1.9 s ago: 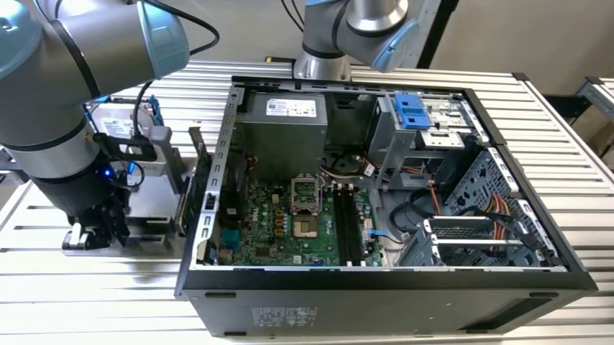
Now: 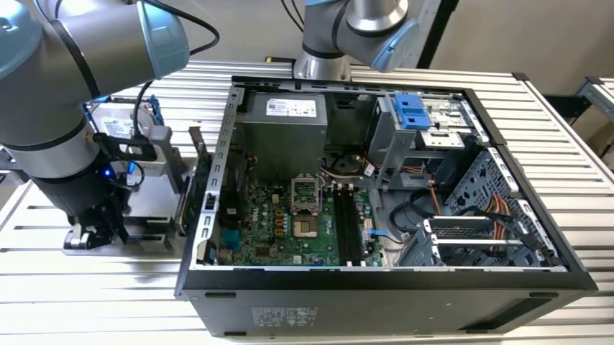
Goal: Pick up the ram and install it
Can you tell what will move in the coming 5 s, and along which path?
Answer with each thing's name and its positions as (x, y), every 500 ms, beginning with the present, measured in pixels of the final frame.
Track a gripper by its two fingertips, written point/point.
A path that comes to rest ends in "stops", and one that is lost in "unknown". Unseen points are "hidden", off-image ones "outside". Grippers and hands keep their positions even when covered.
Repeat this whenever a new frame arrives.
RAM stick: (117, 241) (117, 240) (116, 239) (115, 238) (115, 237) (112, 234) (111, 232) (110, 230) (108, 228) stops
gripper: (120, 241)/(120, 241) (120, 240)/(120, 240) (119, 239)/(119, 239) (118, 238)/(118, 238) (116, 236)/(116, 236) (115, 233)/(115, 233) (114, 232)/(114, 232) (113, 230)/(113, 230) (111, 229)/(111, 229) stops

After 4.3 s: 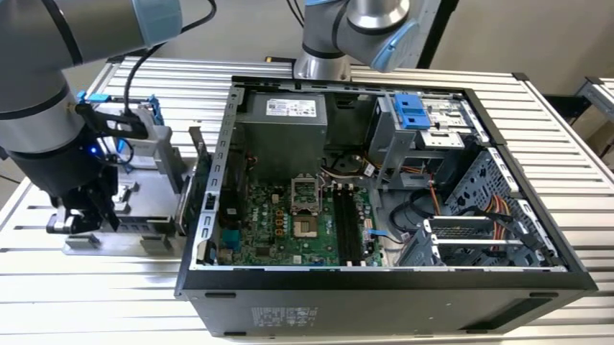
RAM stick: (107, 227) (106, 225) (105, 224) (104, 222) (104, 221) (102, 220) (101, 219) (101, 218) (100, 217) stops
gripper: (111, 228)/(111, 228) (109, 226)/(109, 226) (108, 224)/(108, 224) (107, 223)/(107, 223) (106, 222)/(106, 222) (105, 221)/(105, 221) (105, 220)/(105, 220) (104, 219)/(104, 219) stops

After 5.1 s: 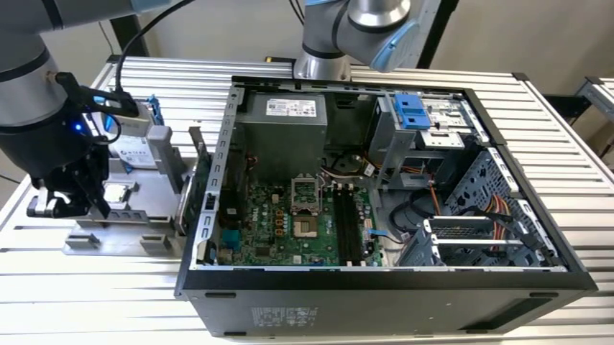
RAM stick: (97, 214) (95, 212) (93, 210) (91, 207) (89, 205) (88, 203) (86, 200) (85, 198) (84, 195) stops
gripper: (101, 215)/(101, 215) (100, 213)/(100, 213) (98, 211)/(98, 211) (97, 209)/(97, 209) (95, 206)/(95, 206) (93, 204)/(93, 204) (91, 201)/(91, 201) (89, 199)/(89, 199) (87, 196)/(87, 196) (86, 194)/(86, 194) (84, 192)/(84, 192)

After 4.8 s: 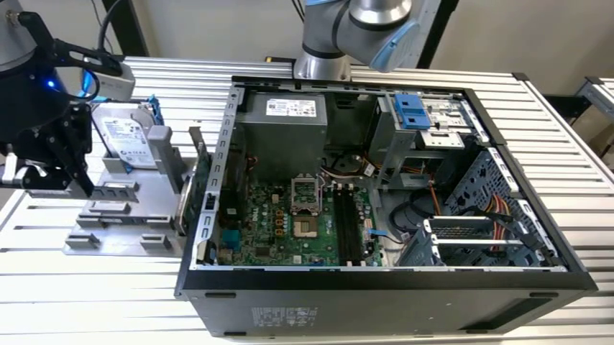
RAM stick: (82, 193) (80, 191) (79, 188) (77, 186) (74, 183) (72, 180) (69, 176) (66, 173) (64, 170) (61, 167) (58, 164)
gripper: (85, 193)/(85, 193) (83, 190)/(83, 190) (82, 189)/(82, 189) (80, 186)/(80, 186) (78, 183)/(78, 183) (75, 180)/(75, 180) (73, 177)/(73, 177) (70, 173)/(70, 173) (68, 170)/(68, 170) (66, 167)/(66, 167) (63, 164)/(63, 164)

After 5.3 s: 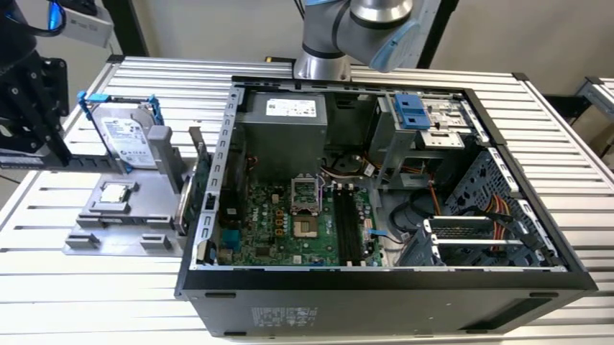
RAM stick: (57, 162) (54, 160) (53, 158) (52, 157) (52, 157) (52, 156) (56, 156) (61, 156) (67, 156) (75, 156) (83, 156)
gripper: (62, 162)/(62, 162) (59, 159)/(59, 159) (59, 158)/(59, 158) (58, 157)/(58, 157) (58, 157)/(58, 157) (58, 156)/(58, 156) (62, 156)/(62, 156) (69, 156)/(69, 156) (76, 156)/(76, 156) (83, 156)/(83, 156) (91, 156)/(91, 156)

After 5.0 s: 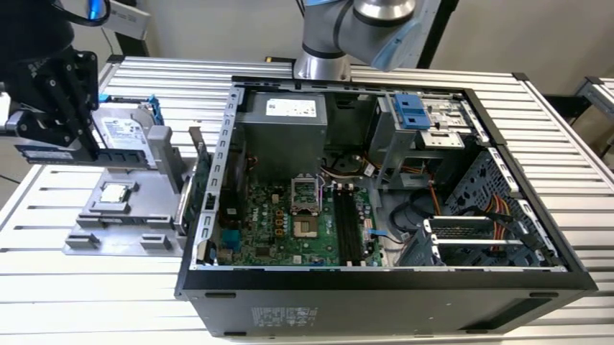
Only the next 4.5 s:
RAM stick: (83, 156) (91, 156) (99, 156) (108, 156) (116, 156) (126, 157) (136, 157) (146, 157) (154, 157) (163, 158)
gripper: (91, 156)/(91, 156) (98, 156)/(98, 156) (106, 157)/(106, 157) (114, 157)/(114, 157) (123, 157)/(123, 157) (133, 157)/(133, 157) (143, 157)/(143, 157) (152, 157)/(152, 157) (162, 157)/(162, 157) (171, 157)/(171, 157)

